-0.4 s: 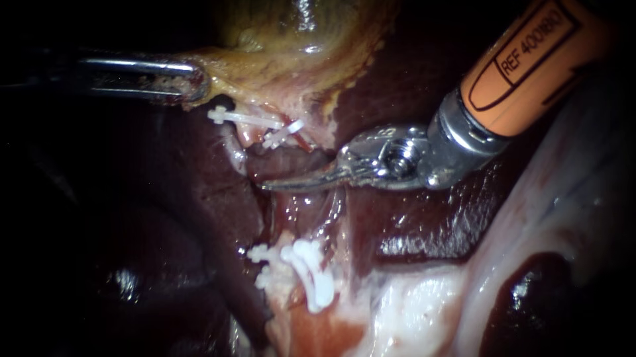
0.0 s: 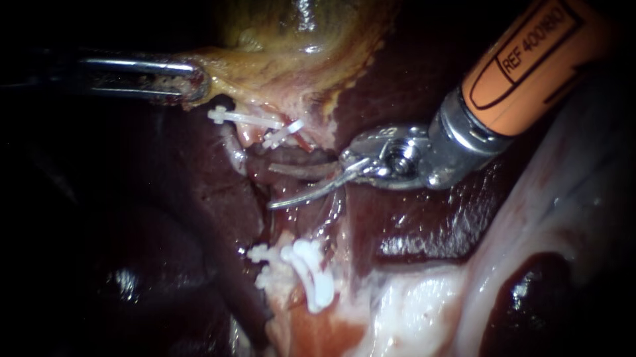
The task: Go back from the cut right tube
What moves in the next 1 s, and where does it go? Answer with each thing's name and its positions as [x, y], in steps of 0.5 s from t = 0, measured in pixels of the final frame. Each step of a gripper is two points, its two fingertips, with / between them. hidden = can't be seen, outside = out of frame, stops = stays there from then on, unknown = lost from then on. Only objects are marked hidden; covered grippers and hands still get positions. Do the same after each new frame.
right gripper: [270, 167]/[269, 206] [315, 176]/[319, 230] [396, 180]/[399, 236]

